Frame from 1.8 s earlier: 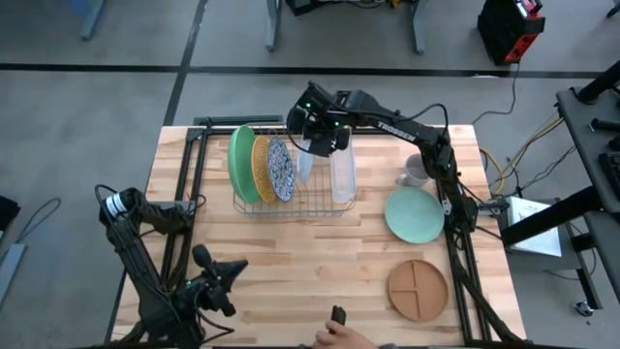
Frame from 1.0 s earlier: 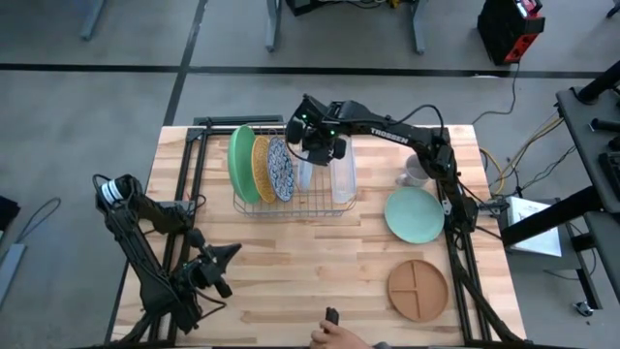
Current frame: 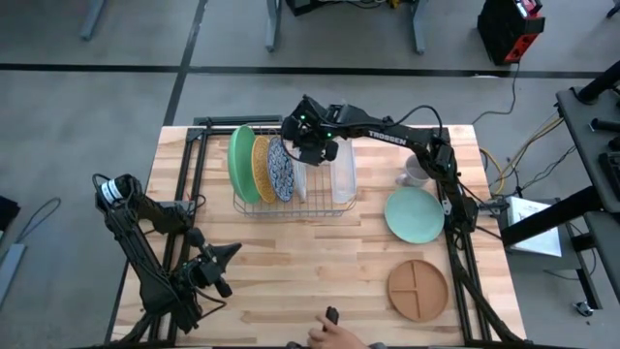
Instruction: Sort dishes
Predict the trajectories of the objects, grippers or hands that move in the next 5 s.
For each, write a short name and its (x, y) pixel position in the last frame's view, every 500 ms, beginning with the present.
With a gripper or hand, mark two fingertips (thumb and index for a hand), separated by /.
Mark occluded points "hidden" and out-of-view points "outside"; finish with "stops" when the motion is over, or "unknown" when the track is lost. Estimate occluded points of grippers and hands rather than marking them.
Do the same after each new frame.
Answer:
mint green plate: (415, 215) (415, 215) (415, 215) (415, 215) (415, 215) (415, 215) (414, 215) (415, 214) (413, 212) (389, 225) (383, 273)
left gripper: (240, 243)/(242, 246) (240, 243)/(242, 246) (242, 243)/(244, 245) (253, 245)/(255, 248) (273, 243)/(275, 246) (288, 258)/(290, 261) (296, 262)/(297, 266) (297, 260)/(298, 264) (299, 255)/(300, 259) (300, 252)/(301, 256) (301, 248)/(302, 252)
right gripper: (297, 155)/(302, 155) (297, 150)/(309, 151) (316, 141)/(331, 143) (359, 148)/(371, 153) (391, 197)/(403, 202) (391, 215)/(398, 206) (388, 220)/(393, 203) (382, 222)/(384, 207) (380, 215)/(380, 208) (392, 215)/(396, 210) (403, 269)/(407, 268)
human hand: (331, 324)/(316, 316) (343, 324)/(325, 315) (350, 325)/(330, 314) outside outside outside outside outside outside outside outside

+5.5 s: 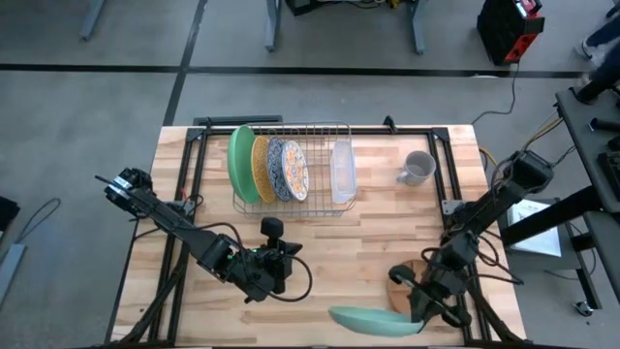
mint green plate: (377, 321) (360, 200) (339, 165) (319, 161) (313, 167) (311, 167) (310, 166) (308, 166) (307, 169) (314, 174) (316, 174)
left gripper: (301, 244)/(302, 247) (285, 225)/(287, 228) (268, 212)/(271, 214) (263, 208)/(266, 210) stops
right gripper: (415, 323)/(418, 325) (371, 231)/(373, 227) (343, 186)/(345, 182) (318, 176)/(320, 174) (307, 179)/(309, 176) (303, 179)/(308, 175) (301, 178)/(308, 173) (300, 178)/(308, 173) (297, 181)/(307, 174) (298, 185)/(308, 176) (303, 189)/(313, 181)

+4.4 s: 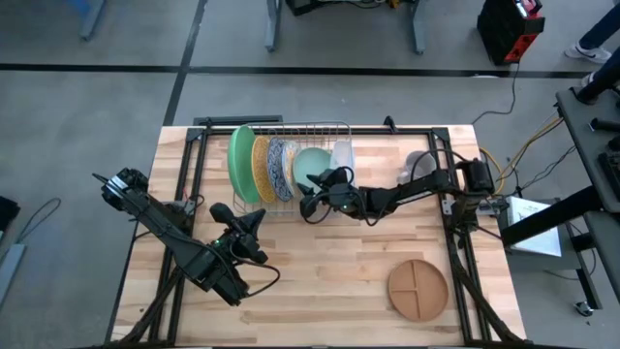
mint green plate: (314, 174) (316, 174) (318, 174) (317, 174) (317, 174) (316, 172) (313, 167) (311, 162) (305, 158) (300, 145) (308, 151)
right gripper: (296, 184)/(307, 174) (302, 189)/(312, 180) (306, 192)/(316, 184) (310, 194)/(317, 186) (311, 194)/(315, 188) (306, 191)/(309, 186) (304, 186)/(307, 181) (303, 180)/(305, 176) (297, 177)/(299, 174) (298, 163)/(300, 160) (307, 167)/(308, 164)

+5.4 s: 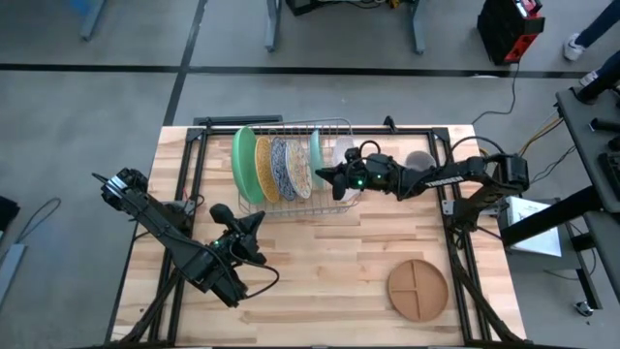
mint green plate: (316, 160) (313, 149) (309, 170) (299, 183) (289, 196) (302, 201) stops
left gripper: (263, 211)/(265, 213) (263, 211)/(265, 213) (263, 210)/(266, 212) (261, 213)/(264, 215) (259, 217)/(262, 219) (259, 217)/(262, 219) (262, 220)/(264, 223) (281, 217)/(284, 220) (305, 211)/(308, 214) (317, 195)/(322, 196) (320, 184)/(326, 184)
right gripper: (315, 174)/(316, 171) (316, 162)/(317, 159) (335, 189)/(337, 191) (325, 194)/(328, 195) (315, 198)/(319, 199) (307, 183)/(312, 190) (312, 177)/(320, 185) (331, 180)/(337, 188) (352, 185)/(355, 193) (357, 181)/(359, 188) (350, 176)/(350, 182)

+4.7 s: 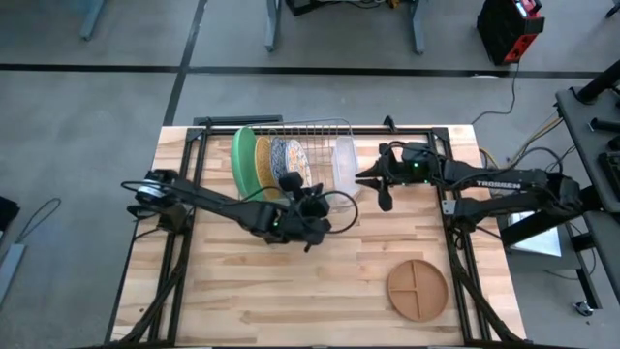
left gripper: (319, 184)/(324, 184) (321, 184)/(327, 184) (325, 175)/(335, 173) (328, 175)/(339, 172) (331, 177)/(341, 175) (333, 177)/(343, 175) (318, 191)/(326, 192) (312, 192)/(320, 195) (310, 183)/(321, 185) (325, 210)/(334, 212) (344, 246)/(350, 249)
right gripper: (355, 175)/(355, 182) (347, 176)/(347, 181) (347, 177)/(347, 181) (349, 178)/(349, 182) (348, 178)/(348, 181) (348, 178)/(348, 181) (348, 178)/(348, 181) (348, 178)/(348, 181) (348, 178)/(348, 181) (365, 203)/(366, 205) (386, 233)/(389, 235)

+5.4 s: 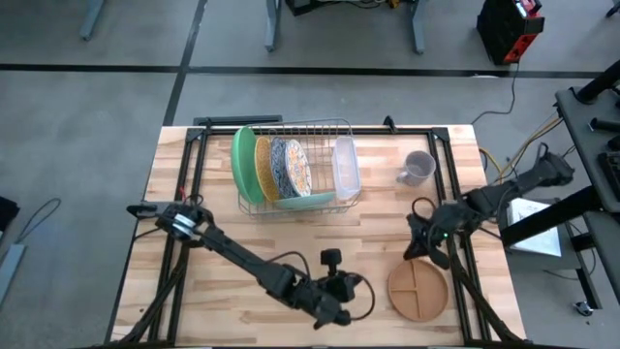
brown divided plate: (418, 290) (418, 290) (418, 291) (418, 291) (417, 292) (404, 265) (384, 220) (363, 174) (346, 152) (331, 145) (317, 138)
left gripper: (359, 274)/(363, 279) (357, 278)/(360, 283) (355, 282)/(356, 286) (355, 279)/(357, 282) (358, 270)/(361, 273) (347, 258)/(350, 261) (326, 244)/(330, 247) (306, 230)/(309, 233) (297, 224)/(300, 227) stops
right gripper: (403, 257)/(408, 259) (399, 261)/(405, 266) (395, 266)/(403, 273) (393, 269)/(401, 275) (393, 271)/(399, 275) (390, 242)/(394, 246) (384, 193)/(387, 197) (377, 144)/(381, 148) (362, 121)/(365, 126) (342, 116)/(344, 121) (321, 111)/(324, 115)

